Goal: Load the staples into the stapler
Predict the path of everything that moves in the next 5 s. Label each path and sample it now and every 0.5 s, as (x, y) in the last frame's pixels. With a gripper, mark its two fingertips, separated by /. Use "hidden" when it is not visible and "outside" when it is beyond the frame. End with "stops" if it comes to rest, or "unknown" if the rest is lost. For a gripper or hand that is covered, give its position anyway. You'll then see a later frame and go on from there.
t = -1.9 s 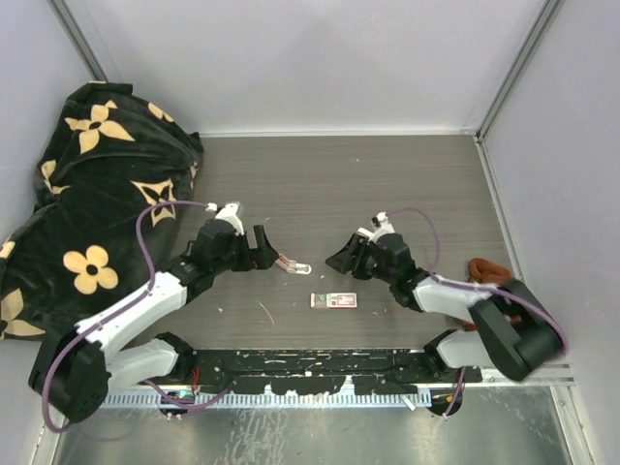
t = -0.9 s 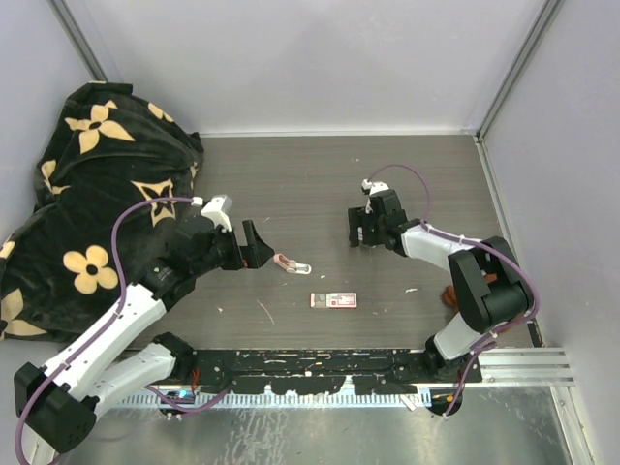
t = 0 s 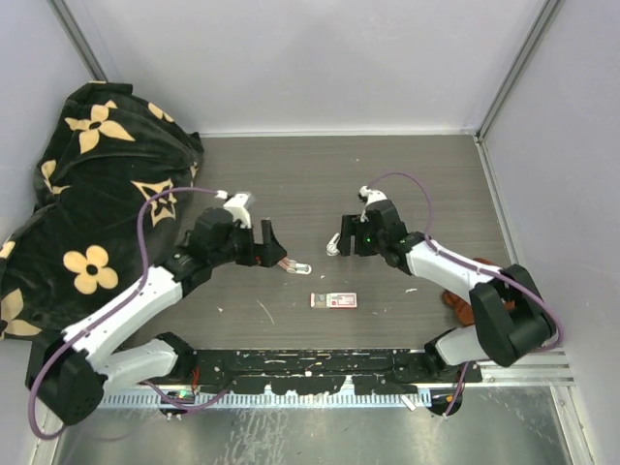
white mini stapler: (335, 244) (337, 245) (339, 245) (334, 244) (314, 257) (290, 304) (288, 315) (291, 313) stops
robot's left gripper: (259, 249)/(286, 252) (314, 238)/(339, 252) (328, 239)/(342, 250) (328, 248)/(335, 254) (310, 245)/(315, 250) (289, 306)/(293, 306) (290, 316)/(293, 316) (293, 317)/(295, 318) (293, 318)/(296, 319) (275, 287)/(293, 299) (281, 294)/(293, 310)
robot's right gripper: (339, 245)/(363, 244) (374, 234)/(400, 238) (378, 240)/(404, 245) (378, 241)/(404, 245) (352, 243)/(371, 243) (338, 263)/(348, 261) (309, 307)/(317, 303) (300, 308)/(302, 306) (299, 310)/(300, 310) (299, 304)/(303, 306) (299, 301)/(304, 304)

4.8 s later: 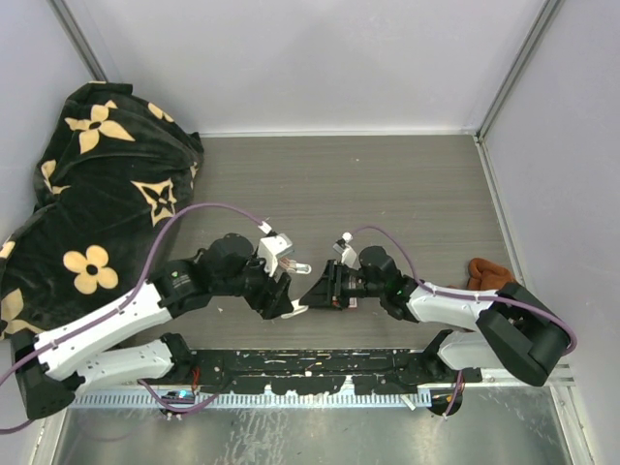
white mini stapler: (294, 309) (294, 310) (295, 310) (295, 310) (295, 305) (295, 304) (295, 304) (295, 304) (296, 302) (295, 296) (294, 289)
robot's left gripper: (279, 290)/(293, 307) (286, 300)/(295, 315) (290, 304)/(296, 315) (296, 307)/(299, 312) (294, 301)/(297, 307) (293, 300)/(296, 306) (294, 300)/(297, 306) (294, 300)/(296, 306) (294, 300)/(298, 308) (283, 272)/(306, 300) (262, 270)/(295, 274)
robot's right gripper: (300, 302)/(305, 305) (299, 300)/(303, 303) (299, 303)/(304, 306) (301, 298)/(309, 303) (318, 284)/(325, 290) (309, 298)/(313, 302) (306, 301)/(308, 304) (305, 301)/(306, 303) (306, 302)/(306, 303) (302, 288)/(304, 288) (301, 283)/(303, 283)

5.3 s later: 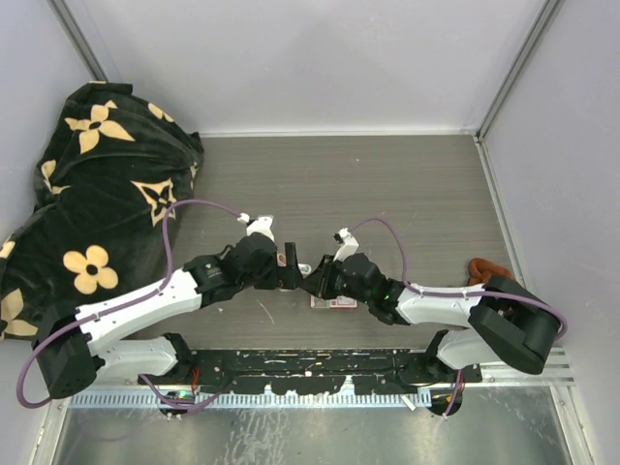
white mini stapler: (294, 285) (294, 286) (294, 286) (294, 287) (289, 290) (275, 294) (274, 294) (281, 293) stops
robot's left gripper: (268, 275)/(301, 276) (267, 278)/(300, 279) (261, 282)/(293, 282) (237, 286)/(271, 283) (229, 282)/(262, 279) (228, 279)/(261, 275) (229, 279)/(262, 276) (233, 279)/(266, 277) (221, 231)/(254, 231) (201, 234)/(236, 236) (200, 235)/(236, 236)
robot's right gripper: (300, 284)/(302, 284) (300, 285)/(302, 285) (301, 286)/(303, 286) (310, 284)/(313, 284) (310, 286)/(313, 286) (290, 291)/(293, 292) (290, 285)/(299, 288) (297, 282)/(310, 284) (323, 276)/(343, 275) (324, 297)/(335, 293) (321, 300)/(330, 297)

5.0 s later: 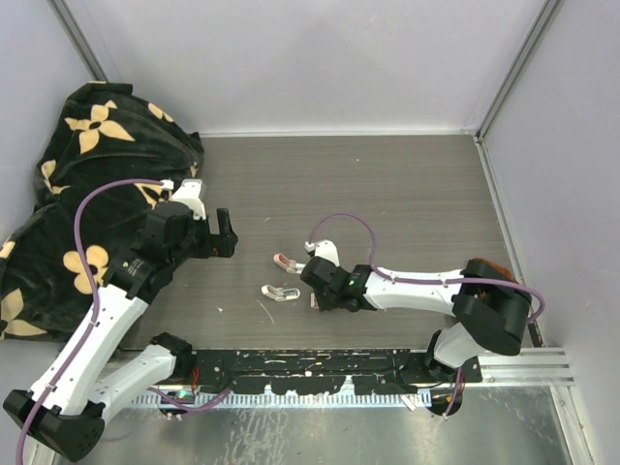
robot's right gripper: (321, 300)/(330, 297) (319, 298)/(326, 295) (319, 299)/(326, 295) (318, 301)/(324, 298) (322, 299)/(327, 297) (323, 295)/(328, 292) (334, 298)/(339, 296) (340, 298)/(345, 295) stops

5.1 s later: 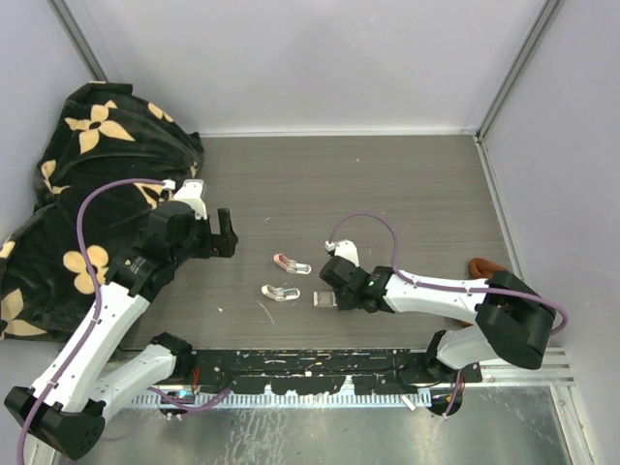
robot's left gripper: (200, 236)/(236, 237) (200, 236)/(236, 237) (211, 244)/(245, 246) (226, 274)/(256, 269) (250, 290)/(272, 281) (268, 298)/(288, 287) (268, 294)/(289, 284) (267, 291)/(289, 281) (258, 281)/(283, 275) (226, 264)/(254, 257) (201, 255)/(232, 249)
robot's right gripper: (340, 300)/(348, 297) (340, 297)/(345, 296) (339, 294)/(344, 292) (332, 290)/(337, 287) (317, 292)/(320, 289) (312, 292)/(316, 289) (315, 295)/(319, 292) (313, 299)/(317, 295) (311, 301)/(315, 297) (303, 297)/(307, 294) (298, 297)/(301, 293)

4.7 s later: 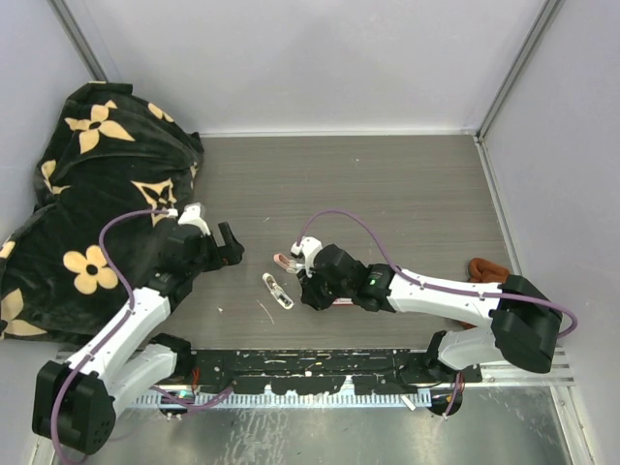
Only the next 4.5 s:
robot's left gripper: (211, 253)/(241, 247) (197, 255)/(228, 247) stops
robot's right gripper: (303, 299)/(307, 296) (289, 296)/(293, 293) (287, 302)/(291, 298) stops

